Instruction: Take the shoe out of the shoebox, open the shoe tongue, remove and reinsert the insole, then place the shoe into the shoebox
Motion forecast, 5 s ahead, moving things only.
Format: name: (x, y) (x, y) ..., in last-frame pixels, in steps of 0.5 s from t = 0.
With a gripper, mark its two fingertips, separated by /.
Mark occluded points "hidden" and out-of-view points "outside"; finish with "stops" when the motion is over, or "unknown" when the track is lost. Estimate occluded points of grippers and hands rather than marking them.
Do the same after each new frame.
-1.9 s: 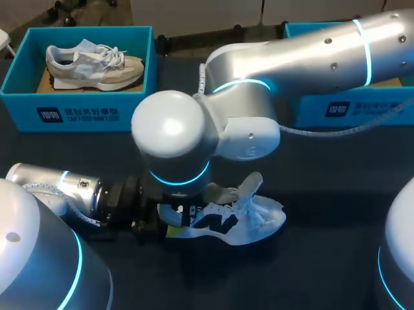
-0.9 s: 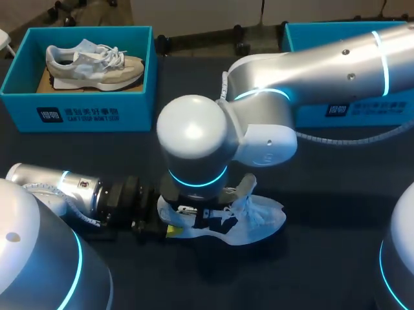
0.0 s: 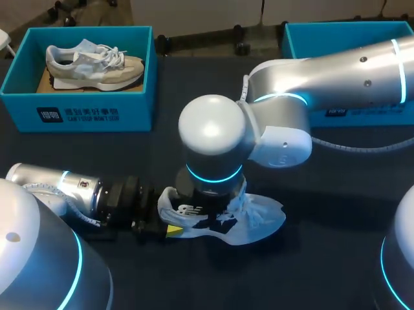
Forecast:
black insole: (221, 216) (221, 217) (221, 217) (222, 217) (220, 214) (216, 211) (213, 210) (211, 209) (209, 208) stops
robot's right gripper: (217, 215)/(220, 202) (218, 220)/(221, 210) (222, 228)/(222, 225) (220, 227)/(220, 225) (219, 219)/(219, 217) (212, 213)/(213, 211) (209, 210)/(209, 206) (206, 208)/(207, 194) (202, 203)/(202, 189) (199, 207)/(198, 196) (198, 205)/(198, 197)

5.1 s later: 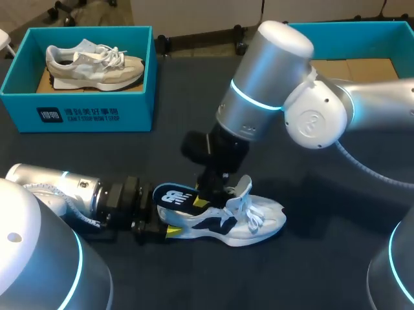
black insole: (208, 207) (200, 203) (192, 199) (186, 186) (187, 161) (188, 136) (207, 120) (222, 108) (232, 99) (245, 89) (257, 91)
robot's right gripper: (198, 206)/(197, 199) (191, 201)/(191, 200) (184, 197)/(184, 196) (168, 181)/(168, 181) (178, 159)/(178, 158) (178, 129)/(178, 128) (206, 116)/(206, 116) (216, 99)/(216, 98) (224, 91)/(224, 91) (241, 78)/(241, 77) (253, 79)/(253, 79)

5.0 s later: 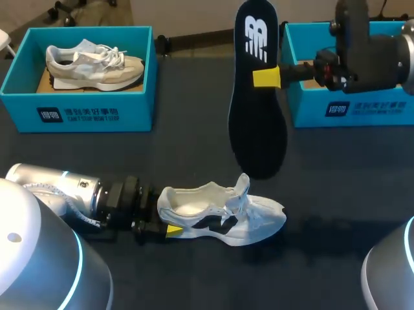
black insole: (257, 91) (259, 103) (262, 108) stops
robot's left gripper: (186, 203)/(182, 229) (186, 203)/(182, 229) (186, 203)/(182, 229) (186, 203)/(182, 229) (183, 201)/(180, 228) (174, 201)/(170, 228) (160, 203)/(155, 231) (152, 200)/(147, 228) (144, 192)/(139, 221) (145, 186)/(140, 214) (153, 187)/(149, 217)
robot's right gripper: (253, 79)/(253, 79) (255, 90)/(255, 90) (256, 97)/(256, 96) stops

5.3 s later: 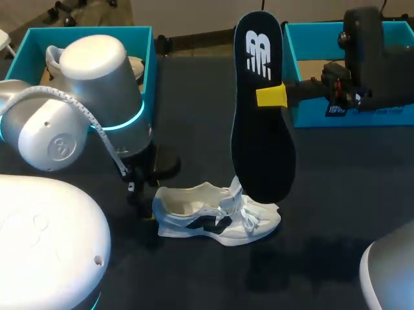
white sneaker with black logo: (217, 214) (217, 214) (217, 214) (217, 214) (217, 215) (217, 215) (212, 216) (198, 215) (184, 215) (177, 221) (173, 227)
robot's left gripper: (154, 188)/(150, 218) (163, 174)/(159, 204) (179, 165)/(175, 196) (196, 169)/(194, 194) (203, 184)/(201, 204) (204, 195)/(203, 208) (206, 202)/(206, 203) (198, 197)/(197, 198) (183, 194)/(182, 195) (172, 195)/(171, 196) (184, 211)/(182, 212)

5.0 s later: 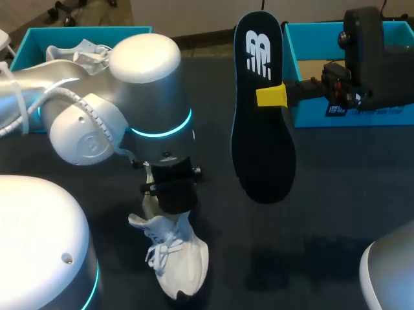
white sneaker with black logo: (173, 227) (180, 242) (186, 244) (192, 247) stops
black insole: (263, 110) (263, 110) (263, 110) (263, 110) (263, 110) (263, 110) (263, 110) (263, 110) (263, 110) (259, 107) (254, 105)
robot's left gripper: (184, 211)/(182, 212) (192, 227)/(190, 227) (201, 233)/(199, 233) (207, 235)/(202, 235) (228, 218)/(197, 222) (220, 173)/(184, 184) (188, 156)/(158, 171) (191, 137)/(171, 157) (193, 110)/(189, 136) (195, 104)/(194, 133) (190, 101)/(192, 129)

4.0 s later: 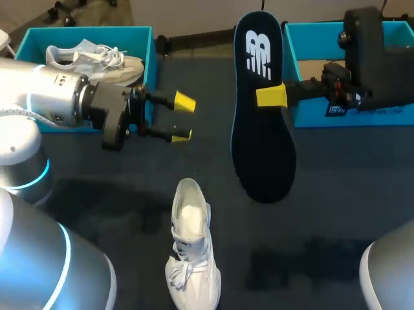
black insole: (263, 110) (259, 107) (254, 105) (250, 102) (241, 101) (232, 102) (224, 107) (216, 112) stops
robot's left gripper: (193, 110)/(189, 136) (195, 104)/(194, 133) (190, 101)/(192, 129) (188, 104)/(191, 132) (188, 105)/(190, 132) (188, 105)/(190, 132) (189, 104)/(191, 130) (194, 96)/(198, 122) (203, 103)/(207, 120) (208, 110)/(209, 119) (210, 113)/(210, 115)
robot's right gripper: (257, 98)/(257, 98) (257, 98)/(257, 98) (260, 96)/(260, 96) (244, 85)/(244, 85) (238, 82)/(238, 83) (221, 84)/(222, 85) (216, 85)/(216, 85) (206, 91)/(206, 92) stops

